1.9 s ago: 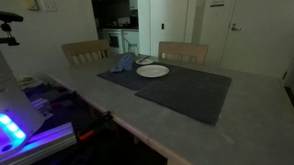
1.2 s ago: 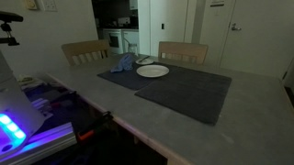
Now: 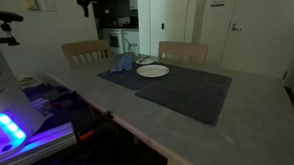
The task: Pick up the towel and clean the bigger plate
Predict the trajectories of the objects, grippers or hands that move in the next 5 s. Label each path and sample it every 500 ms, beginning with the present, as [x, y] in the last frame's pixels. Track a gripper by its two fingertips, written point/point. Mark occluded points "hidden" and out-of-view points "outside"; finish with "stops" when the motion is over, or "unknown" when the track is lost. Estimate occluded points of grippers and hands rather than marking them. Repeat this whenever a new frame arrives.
gripper: [106, 19]/[89, 17] [112, 30]/[96, 29] [113, 32]/[97, 31] [118, 34]/[105, 35] [123, 42]/[113, 42] [126, 51]/[117, 51] [124, 52]/[116, 50] [123, 54]/[115, 52] [127, 60]/[119, 58] [128, 60]/[120, 58] [130, 59]/[122, 58]

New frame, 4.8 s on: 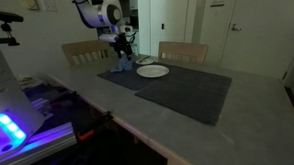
blue towel: [124, 64] [124, 64] [123, 64] [125, 64] [130, 62] [136, 60] [146, 58] [157, 56] [162, 59] [161, 66] [157, 67]
gripper: [129, 60]/[120, 58] [132, 61]/[123, 59] [132, 64]/[124, 62] [128, 66]/[124, 64] [129, 64]/[128, 64] [136, 61]/[135, 60] [149, 56]/[148, 56] [164, 54]/[163, 54] [165, 59]/[164, 59] [165, 65]/[165, 65] [161, 68]/[160, 68]

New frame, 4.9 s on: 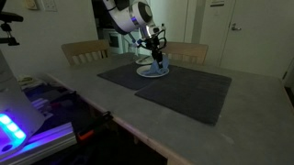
blue towel: [158, 67] [150, 66] [147, 66] [155, 67] [152, 68] [152, 69] [153, 69] [154, 70] [153, 69] [148, 67] [145, 67]
gripper: [161, 68]/[161, 68] [154, 67]/[153, 67] [149, 68]/[149, 67] [158, 68]/[158, 68] [159, 68]/[158, 68] [148, 70]/[148, 69] [150, 71]/[149, 71] [159, 73]/[159, 73] [158, 71]/[157, 71] [151, 69]/[151, 68] [148, 69]/[148, 68]

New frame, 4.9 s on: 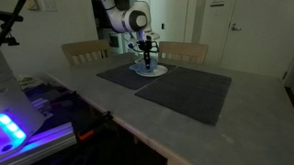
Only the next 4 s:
blue towel: [145, 66] [147, 68] [150, 69] [147, 67] [144, 65] [140, 63] [127, 60] [122, 64] [122, 64]
gripper: [148, 69]/[148, 68] [150, 72]/[150, 71] [155, 72]/[154, 72] [155, 71]/[154, 70] [149, 68]/[149, 68] [144, 64]/[143, 63] [129, 59]/[128, 59] [125, 65]/[124, 64] [125, 65]/[124, 64]

